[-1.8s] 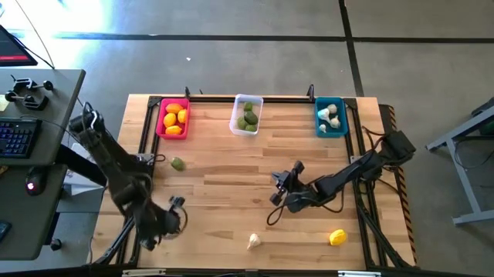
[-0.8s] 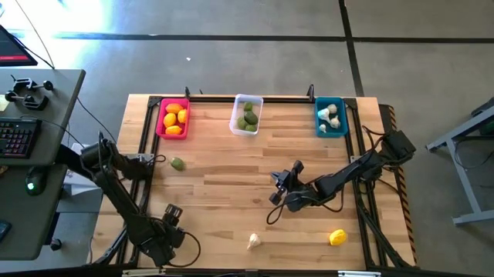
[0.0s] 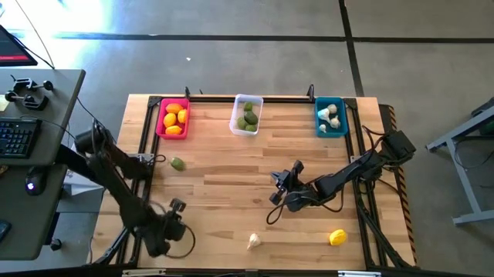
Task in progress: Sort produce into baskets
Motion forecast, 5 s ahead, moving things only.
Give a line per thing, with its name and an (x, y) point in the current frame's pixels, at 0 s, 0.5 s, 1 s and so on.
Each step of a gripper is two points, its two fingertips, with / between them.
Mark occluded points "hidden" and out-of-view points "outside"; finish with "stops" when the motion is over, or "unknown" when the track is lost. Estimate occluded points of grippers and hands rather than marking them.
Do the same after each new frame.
white garlic bulb: hidden hidden (223, 202) (230, 199) (237, 196) (242, 195) (243, 197) (243, 196) (245, 194) (250, 183) (280, 144)
robot's left gripper: (183, 225)/(180, 229) (203, 226)/(200, 231) (226, 197)/(224, 201) (235, 188)/(234, 192) (237, 188)/(236, 193) (245, 194)/(244, 198) (245, 194)/(244, 198) (245, 193)/(244, 198) (246, 192)/(243, 198) (247, 183)/(245, 194) (247, 183)/(246, 193)
robot's right gripper: (270, 173)/(270, 173) (267, 177)/(267, 177) (255, 186)/(258, 181) (250, 191)/(253, 182) (246, 198)/(248, 188) (245, 200)/(247, 193) (251, 198)/(252, 195) (244, 203)/(247, 191) (246, 197)/(246, 196) (251, 187)/(251, 186) (279, 150)/(279, 150)

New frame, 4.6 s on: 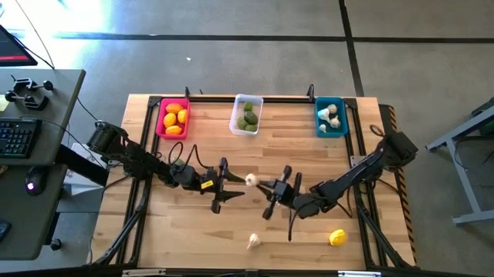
white garlic bulb: (252, 180) (287, 135) hidden hidden hidden hidden hidden (326, 124) stops
robot's left gripper: (247, 182)/(245, 193) (247, 183)/(246, 194) (247, 184)/(246, 194) (247, 184)/(246, 194) (247, 184)/(246, 194) (247, 184)/(246, 194) (246, 190)/(246, 191) stops
robot's right gripper: (254, 182)/(254, 182) (290, 141)/(290, 141) (329, 128)/(329, 128) (331, 123)/(331, 123) (333, 124)/(334, 124) (327, 118)/(334, 116) (308, 132)/(308, 131) (305, 178)/(305, 178) (316, 221)/(316, 221) (332, 250)/(336, 241) (337, 246)/(335, 230)

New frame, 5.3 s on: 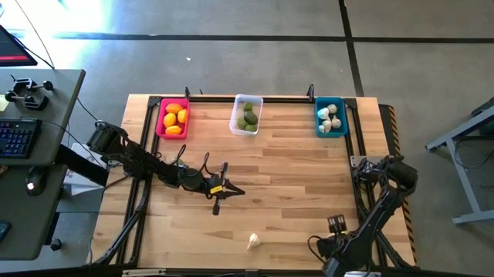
yellow lemon: hidden hidden hidden (264, 196) (251, 194) (238, 192) (233, 192) (233, 193) (233, 194) (232, 183) (209, 152)
robot's left gripper: (245, 193)/(245, 193) (242, 193)/(242, 193) (227, 193)/(227, 193) (228, 193)/(228, 194) (230, 186)/(229, 192) (238, 187)/(237, 199) (239, 191)/(237, 204) (241, 192)/(239, 203) (240, 195)/(239, 202) (239, 184)/(239, 190) (215, 151)/(218, 156)
robot's right gripper: (341, 246)/(338, 231) (334, 243)/(333, 232) (294, 221)/(296, 215) (258, 196)/(261, 191) (244, 180)/(246, 173) (231, 191)/(232, 184) (231, 195)/(232, 187) (231, 196)/(232, 188) (231, 196)/(233, 182) (237, 190)/(241, 175) (238, 192)/(241, 179)

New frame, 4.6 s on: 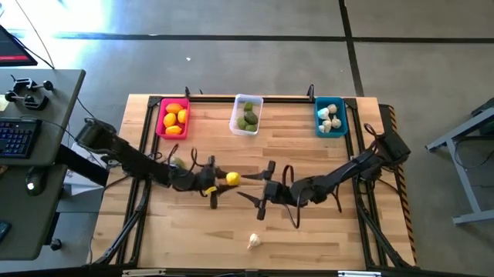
yellow lemon: (232, 178) (203, 146) hidden hidden (181, 123) hidden hidden hidden hidden (180, 128) (180, 128)
robot's left gripper: (238, 179)/(238, 185) (205, 144)/(208, 149) (178, 125)/(183, 127) (172, 122)/(179, 125) (173, 123)/(181, 126) (172, 119)/(181, 122) (195, 129)/(198, 133) (197, 161)/(197, 161) (180, 166)/(180, 169) (184, 162)/(179, 172) (181, 157)/(176, 167)

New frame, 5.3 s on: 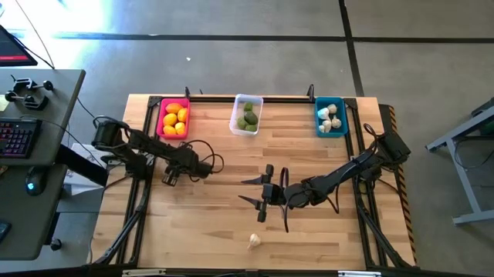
green lime: hidden hidden hidden (243, 126) (244, 118) (241, 116) stops
white garlic bulb: (254, 241) (254, 241) (254, 241) (254, 241) (254, 241) (254, 241) (254, 241) (254, 241) (254, 240) (263, 221) (294, 153)
robot's left gripper: (176, 158)/(172, 166) (192, 162)/(190, 167) (242, 150)/(242, 155) (247, 120)/(248, 125) (246, 117)/(248, 121) (242, 118)/(246, 127) (255, 128)/(256, 138) (258, 140)/(258, 149) (245, 156)/(244, 166) (226, 160)/(225, 170) (221, 160)/(220, 170)
robot's right gripper: (239, 195)/(242, 183) (239, 195)/(242, 182) (239, 195)/(242, 183) (240, 195)/(242, 183) (240, 195)/(242, 183) (244, 203)/(245, 192) (257, 231)/(258, 214) (259, 246)/(259, 230) (254, 247)/(253, 232) (255, 235)/(255, 229) (309, 143)/(314, 140)

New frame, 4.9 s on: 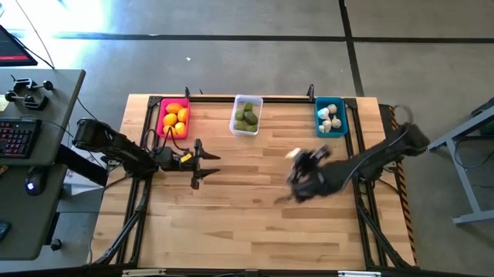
white garlic bulb: (294, 153) hidden hidden hidden hidden (333, 131) stops
robot's left gripper: (221, 159)/(220, 169) (221, 161)/(221, 170) (221, 162)/(221, 172) (220, 163)/(220, 168) (214, 166)/(214, 166) (208, 161)/(208, 161) (197, 153)/(197, 153) (194, 145)/(194, 145) stops
robot's right gripper: (293, 159)/(297, 155) (331, 128)/(336, 126) (332, 120)/(337, 120) (330, 123)/(341, 121) (318, 124)/(318, 124) (295, 154)/(295, 154) (307, 154)/(307, 154) (313, 143)/(313, 143) (316, 130)/(316, 130) stops

